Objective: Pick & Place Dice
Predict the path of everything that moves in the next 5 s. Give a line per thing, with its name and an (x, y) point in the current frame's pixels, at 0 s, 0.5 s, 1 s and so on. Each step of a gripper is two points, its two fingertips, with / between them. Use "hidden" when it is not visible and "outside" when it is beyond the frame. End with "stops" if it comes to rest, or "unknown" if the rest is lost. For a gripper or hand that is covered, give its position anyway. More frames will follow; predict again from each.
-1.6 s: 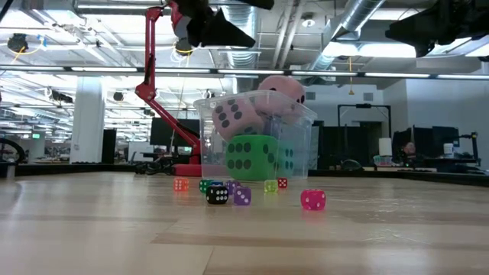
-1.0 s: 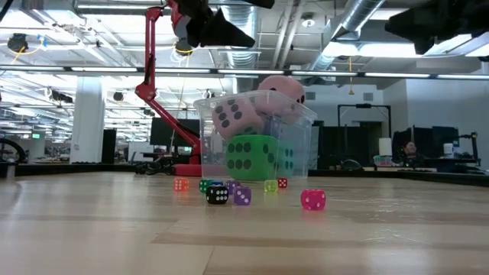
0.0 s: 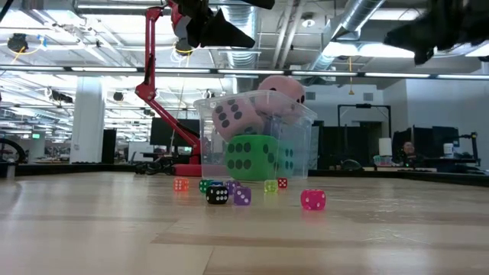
left gripper: (254, 44)/(274, 6) (248, 47)/(258, 23) (241, 49)/(243, 40) (224, 66)/(224, 64) (193, 106)/(198, 100) (161, 146)/(173, 135) (148, 167)/(160, 154) (158, 170)/(164, 163) (163, 185)/(167, 181) (172, 187)/(177, 182) (183, 181)/(189, 176)
right gripper: (383, 42)/(387, 34) (384, 47)/(387, 41) (385, 53)/(387, 48) (386, 56)/(387, 52) stops

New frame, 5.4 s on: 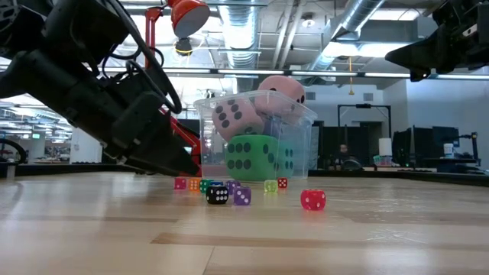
left gripper: (192, 176)/(199, 170) (187, 182)/(192, 178) (189, 180)/(193, 176) (189, 180)/(194, 176) (191, 180)/(196, 175) (182, 184)/(197, 178) (186, 185)/(194, 179) (186, 186)/(192, 180) (183, 187)/(189, 182) stops

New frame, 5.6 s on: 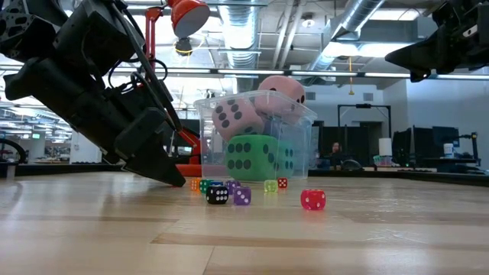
small pink die: (176, 182) (188, 147) (199, 112) (215, 81) (234, 60) (259, 83) (262, 128) (265, 163) stops
left gripper: (180, 186)/(186, 182) (192, 151)/(197, 146) (203, 116)/(209, 110) (219, 84)/(224, 78) (237, 62)/(243, 56) (261, 77)/(267, 71) (260, 78)/(268, 71) (259, 72)/(268, 64) (256, 41)/(265, 31) (250, 34)/(258, 22) (244, 49)/(249, 36)

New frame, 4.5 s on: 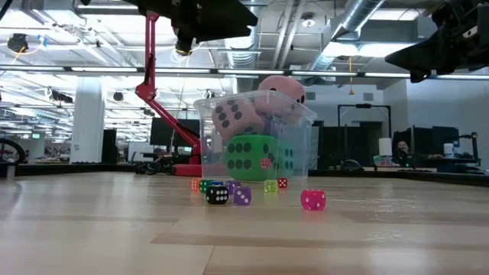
left gripper: (250, 34)/(258, 22) (244, 49)/(249, 36) (237, 63)/(240, 48) (225, 69)/(227, 53) (212, 75)/(213, 59) (203, 116)/(209, 103) (194, 149)/(204, 138) (190, 154)/(199, 142) (196, 170)/(208, 158) (202, 187)/(216, 175) (206, 172)/(218, 166)

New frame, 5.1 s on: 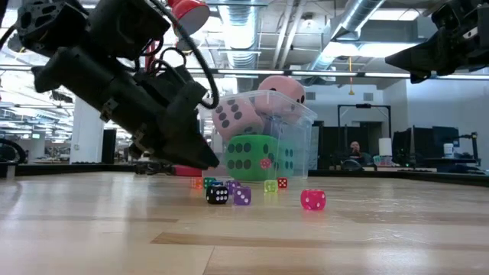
left gripper: (206, 169)/(219, 163) (193, 151)/(201, 144) (190, 156)/(197, 147) (187, 159)/(195, 151) (184, 163)/(195, 154) (177, 171)/(189, 166) (192, 189)/(198, 184) (197, 188)/(202, 183) (201, 185)/(205, 180) (203, 187)/(208, 182) (204, 189)/(209, 184)

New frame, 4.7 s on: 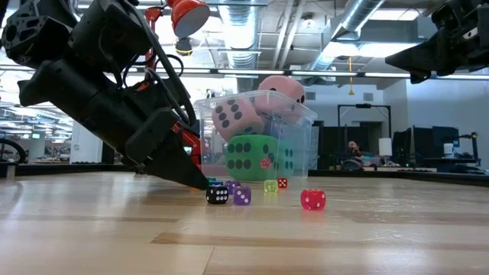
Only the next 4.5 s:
small orange die: (196, 183) (196, 183) (196, 183) (196, 183) (194, 181) (196, 159) (211, 114) (226, 69) (253, 73) (261, 81)
left gripper: (204, 189)/(209, 184) (204, 189)/(209, 184) (204, 189)/(209, 183) (204, 189)/(209, 183) (201, 186)/(206, 181) (202, 164)/(207, 159) (216, 118)/(221, 113) (230, 72)/(236, 66) (258, 75)/(262, 71) (264, 84)/(269, 79)

